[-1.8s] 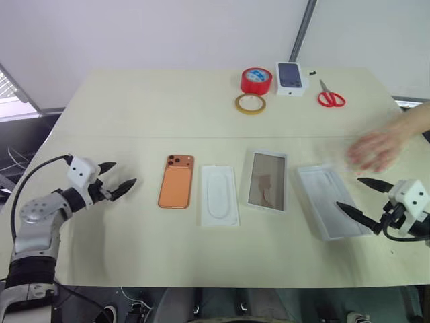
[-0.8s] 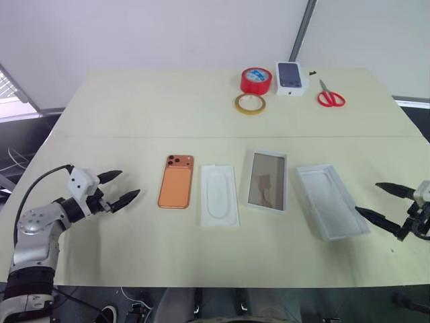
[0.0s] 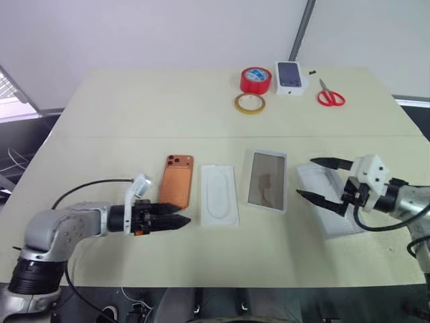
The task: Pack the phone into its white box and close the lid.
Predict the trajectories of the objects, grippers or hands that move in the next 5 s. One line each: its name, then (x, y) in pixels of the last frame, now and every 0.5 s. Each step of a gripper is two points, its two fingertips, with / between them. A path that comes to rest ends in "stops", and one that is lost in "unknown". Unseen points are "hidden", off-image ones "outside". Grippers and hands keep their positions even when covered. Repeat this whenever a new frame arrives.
white insert tray: (219, 195) (220, 195) (224, 197) (222, 196) (224, 196) (225, 197) (221, 188) (220, 174) (223, 166) (234, 166) (245, 174)
white box base with brown interior: (267, 181) (268, 181) (269, 182) (268, 181) (269, 182) (269, 182) (269, 181) (268, 180) (263, 182) (253, 186) (248, 188)
left gripper: (182, 208)/(191, 220) (203, 211)/(213, 216) (204, 213)/(210, 213) (206, 205)/(211, 204) (209, 199)/(216, 196) (208, 197)/(212, 195) (205, 184)/(208, 182) (205, 169)/(207, 168) (208, 162)/(210, 161) (217, 163)/(219, 162) (227, 170)/(229, 170)
right gripper: (310, 159)/(296, 190) (295, 164)/(284, 195) (296, 160)/(284, 191) (298, 159)/(285, 189) (297, 157)/(283, 187) (297, 154)/(282, 184) (294, 155)/(280, 185) (272, 177)/(264, 209) (254, 202)/(251, 218) (246, 203)/(246, 226) (273, 188)/(269, 219)

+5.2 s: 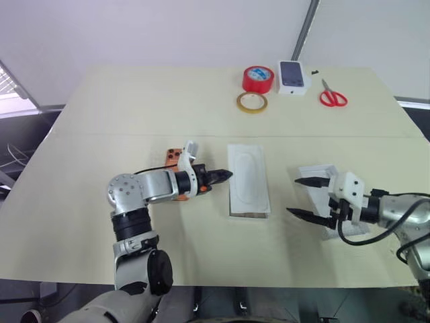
orange phone: (177, 175) (177, 175) (174, 175) (173, 175) (173, 175) (173, 175) (175, 173) (173, 174) (171, 172) (179, 172) (181, 166)
white insert tray: (248, 178) (243, 186) (242, 186) (242, 186) (243, 186) (244, 186) (247, 188) (243, 187) (241, 187) (244, 186) (246, 188)
white box lid with phone picture: (333, 201) (331, 201) (331, 199) (330, 198) (330, 198) (329, 197) (331, 199) (327, 196) (324, 195) (329, 197) (330, 198)
left gripper: (231, 174)/(233, 174) (230, 175)/(235, 174) (189, 158)/(199, 167) (173, 155)/(183, 164) (163, 162)/(170, 164) (158, 170)/(163, 168) (173, 172)/(181, 170) (175, 178)/(181, 177) (174, 177)/(180, 176) (182, 176)/(187, 175) (185, 171)/(189, 169)
right gripper: (294, 180)/(286, 209) (282, 156)/(271, 183) (245, 181)/(242, 187) (227, 185)/(226, 186) (207, 177)/(206, 179) (189, 173)/(189, 175) (191, 173)/(190, 175) (189, 174)/(188, 176) (185, 164)/(184, 166) (220, 184)/(221, 213) (239, 208)/(241, 225)

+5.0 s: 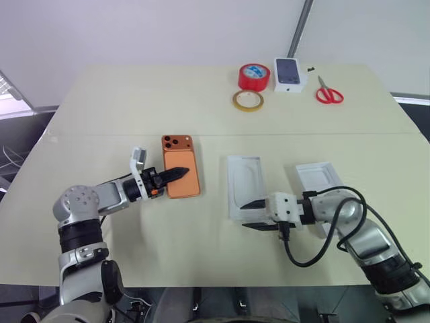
orange phone: (181, 166) (185, 165) (187, 163) (187, 163) (187, 164) (187, 164) (188, 163) (193, 163) (204, 166) (215, 172) (220, 176)
white insert tray: (246, 188) (240, 187) (235, 184) (235, 185) (235, 185) (235, 185) (232, 184) (222, 182) (217, 182) stops
white box base with brown interior: (247, 187) (241, 186) (236, 183) (236, 184) (236, 185) (236, 185) (232, 184) (223, 183) (218, 182) stops
left gripper: (185, 171)/(189, 169) (189, 170)/(195, 168) (191, 168)/(196, 166) (191, 168)/(196, 166) (191, 168)/(196, 166) (191, 169)/(197, 167) (193, 168)/(198, 166) (198, 168)/(203, 166) (207, 171)/(212, 169) (214, 173)/(220, 171) (214, 176)/(222, 174)
right gripper: (239, 208)/(241, 225) (242, 211)/(240, 217) (234, 206)/(232, 215) (233, 201)/(232, 218) (233, 202)/(232, 221) (233, 207)/(233, 221) (228, 212)/(227, 215) (220, 204)/(219, 217) (222, 192)/(221, 217) (234, 183)/(230, 208) (239, 177)/(235, 200)

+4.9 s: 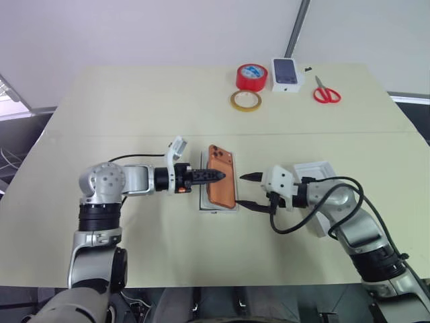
orange phone: (221, 176) (217, 180) (221, 181) (249, 191) (259, 194) (262, 194) stops
white box base with brown interior: (218, 182) (218, 182) (221, 182) (250, 192) (260, 195) (263, 196) stops
white box lid with phone picture: (329, 198) (327, 197) (330, 199) (334, 202) (336, 201) (337, 200) (341, 200) (345, 201) (344, 200) (343, 200) (337, 193)
left gripper: (218, 177)/(226, 176) (200, 171)/(205, 168) (201, 178)/(203, 179) (229, 190)/(230, 191) (233, 189)/(234, 190) (230, 185)/(231, 186) (221, 174)/(222, 176) (202, 176)/(202, 178) (200, 192)/(200, 194) (202, 199)/(202, 201) (203, 197)/(204, 199)
right gripper: (239, 177)/(235, 201) (240, 177)/(236, 194) (240, 181)/(240, 186) (267, 190)/(267, 192) (282, 185)/(279, 194) (293, 176)/(284, 193) (309, 171)/(297, 190) (330, 188)/(312, 200) (332, 200)/(312, 207) (331, 203)/(311, 210) (322, 205)/(322, 210)

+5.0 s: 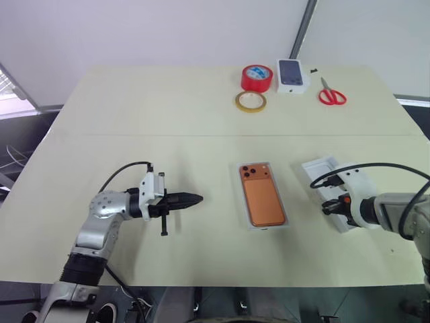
white box lid with phone picture: (337, 193) (295, 179) (254, 166) (240, 180) (237, 186) (244, 192) (255, 201) (257, 200) (261, 196) stops
left gripper: (203, 197)/(204, 199) (205, 186)/(206, 188) (208, 176)/(208, 178) (214, 178)/(215, 179) (223, 185)/(223, 187) (237, 190)/(238, 192) (251, 187)/(252, 189) (222, 191)/(223, 193) (234, 186)/(235, 188) (233, 185)/(233, 187) (230, 190)/(231, 192)
right gripper: (322, 205)/(322, 210) (285, 191)/(284, 192) (249, 177)/(247, 174) (239, 188)/(235, 185) (236, 191)/(232, 188) (252, 185)/(249, 180) (295, 166)/(293, 163) (276, 174)/(275, 176) (277, 177)/(276, 179) (281, 177)/(280, 178) (285, 175)/(284, 177)

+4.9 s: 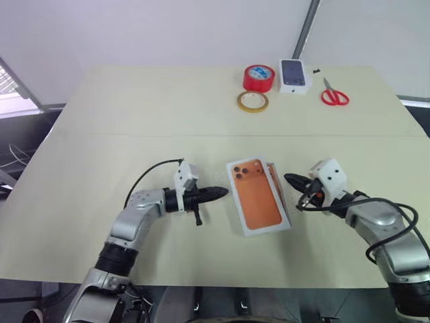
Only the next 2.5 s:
white box lid with phone picture: (258, 195) (264, 193) (268, 192) (266, 193) stops
left gripper: (228, 190)/(229, 192) (237, 190)/(238, 191) (245, 190)/(245, 191) (250, 185)/(251, 187) (256, 181)/(257, 183) (257, 180)/(257, 182)
right gripper: (285, 174)/(284, 176) (286, 180)/(285, 181) (288, 184)/(286, 186) (280, 191)/(279, 193) (272, 198)/(271, 200) (269, 201)/(268, 203)

